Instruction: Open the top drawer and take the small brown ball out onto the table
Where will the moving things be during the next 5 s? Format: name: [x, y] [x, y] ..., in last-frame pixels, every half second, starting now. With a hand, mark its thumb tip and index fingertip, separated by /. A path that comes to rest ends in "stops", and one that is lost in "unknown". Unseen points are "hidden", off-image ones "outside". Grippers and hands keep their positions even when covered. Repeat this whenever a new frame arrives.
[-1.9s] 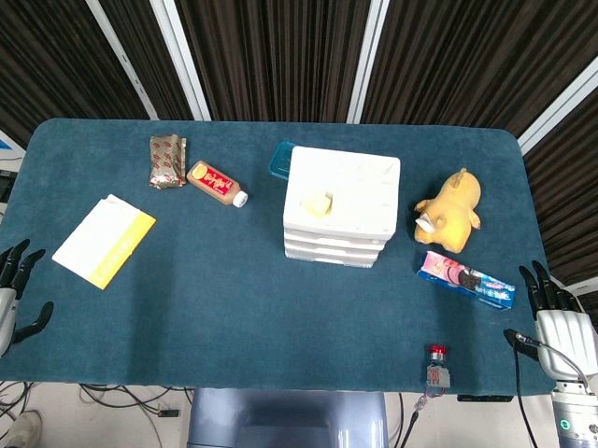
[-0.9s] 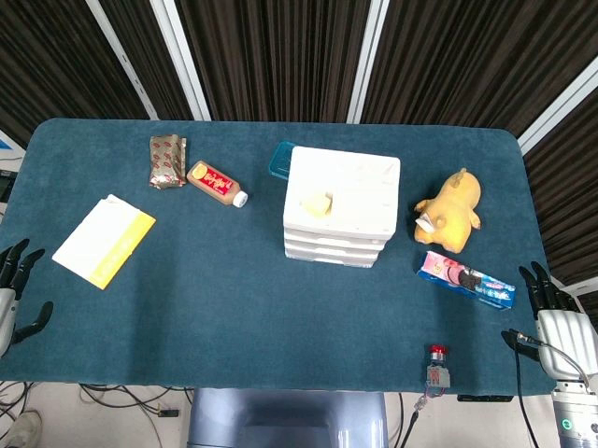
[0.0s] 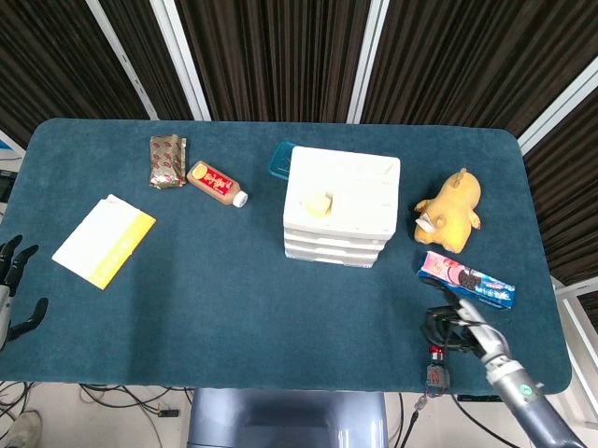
clear plastic top drawer: [339, 206] [339, 206] [339, 206] [339, 206] [339, 206] [339, 206] [339, 206] [338, 205] [337, 205] [335, 209] [334, 218]
right robot hand: [430, 329]/[421, 278] [373, 309]/[362, 264] [359, 293]/[349, 247] [348, 288]/[340, 242] [342, 286]/[334, 240] [337, 285]/[329, 239] [332, 283]/[323, 239] [328, 281]/[318, 238] [326, 281]/[316, 238] [325, 283]/[312, 243] [324, 291]/[310, 251]

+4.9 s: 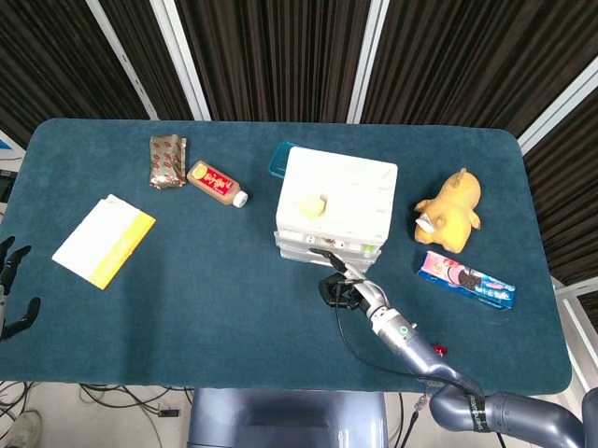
small brown ball: [329, 238] [328, 243] [328, 243] [329, 244] [329, 244] [329, 244] [329, 244] [329, 244] [327, 248] [327, 253] [329, 258]
clear plastic top drawer: [335, 217] [334, 224] [334, 225] [334, 226] [334, 226] [334, 226] [334, 226] [334, 226] [332, 229] [332, 235] [332, 242]
right robot hand: [324, 289]/[310, 250] [324, 296]/[309, 257] [328, 301]/[312, 262] [335, 307]/[316, 268] [352, 312]/[330, 270] [366, 296]/[346, 253] [358, 293]/[337, 252] [348, 292]/[327, 253] [344, 292]/[322, 258] [345, 296]/[323, 265] [348, 301]/[326, 271]

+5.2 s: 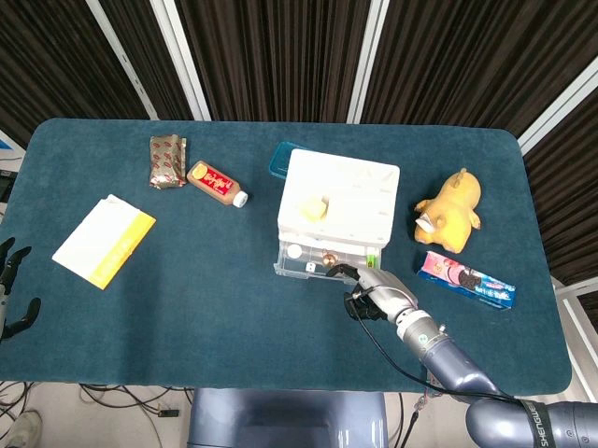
small brown ball: [330, 260] [327, 267] [326, 270] [324, 272] [325, 273] stops
clear plastic top drawer: [333, 245] [331, 251] [330, 254] [329, 256] [329, 257] stops
right robot hand: [349, 303]/[327, 274] [348, 308]/[325, 279] [346, 310]/[323, 282] [342, 312]/[320, 284] [344, 313]/[322, 285] [344, 316]/[321, 288] [343, 309]/[324, 277] [339, 300]/[325, 259] [337, 287]/[318, 245] [329, 284]/[303, 252] [327, 286]/[302, 258]

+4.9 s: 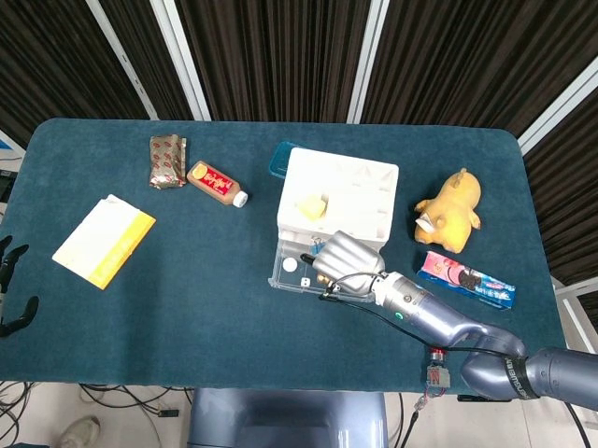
right robot hand: [327, 287]/[302, 257] [326, 285]/[301, 265] [325, 283]/[300, 268] [323, 282]/[298, 267] [320, 280]/[298, 265] [318, 279]/[294, 266] [313, 278]/[289, 267] [309, 278]/[285, 270] stops

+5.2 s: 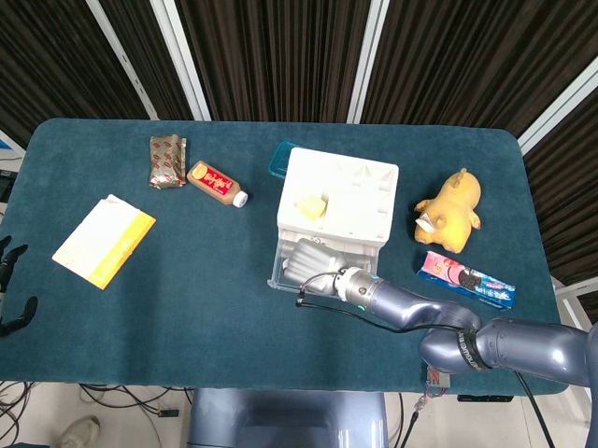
small brown ball: hidden hidden hidden hidden hidden hidden hidden hidden hidden [382, 222] [420, 231]
right robot hand: [307, 277]/[288, 269] [307, 277]/[289, 269] [307, 277]/[291, 270] [307, 277]/[293, 270] [307, 277]/[295, 270] [307, 277]/[296, 270] [307, 277]/[297, 270] [308, 276]/[298, 268] [314, 266]/[303, 256] [359, 241]/[349, 229] [423, 238]/[413, 225]

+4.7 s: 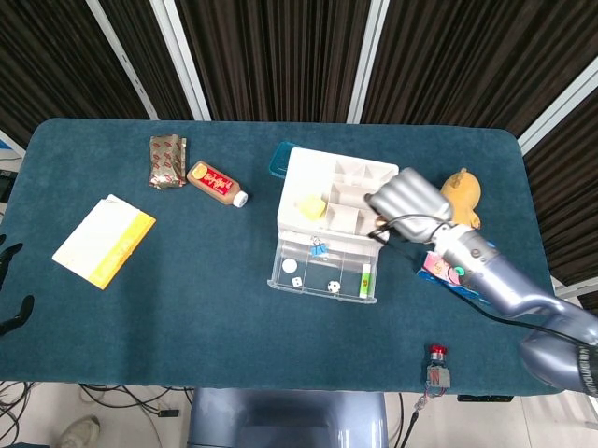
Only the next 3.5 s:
small brown ball: [382, 222] [445, 237] [425, 271] [414, 290] [403, 299] stops
right robot hand: [386, 229]/[377, 216] [448, 244]/[437, 231] [430, 278]/[419, 265] [419, 296]/[409, 283] [409, 305]/[399, 293] [405, 306]/[395, 294] [413, 309]/[392, 280] [459, 294]/[446, 249]

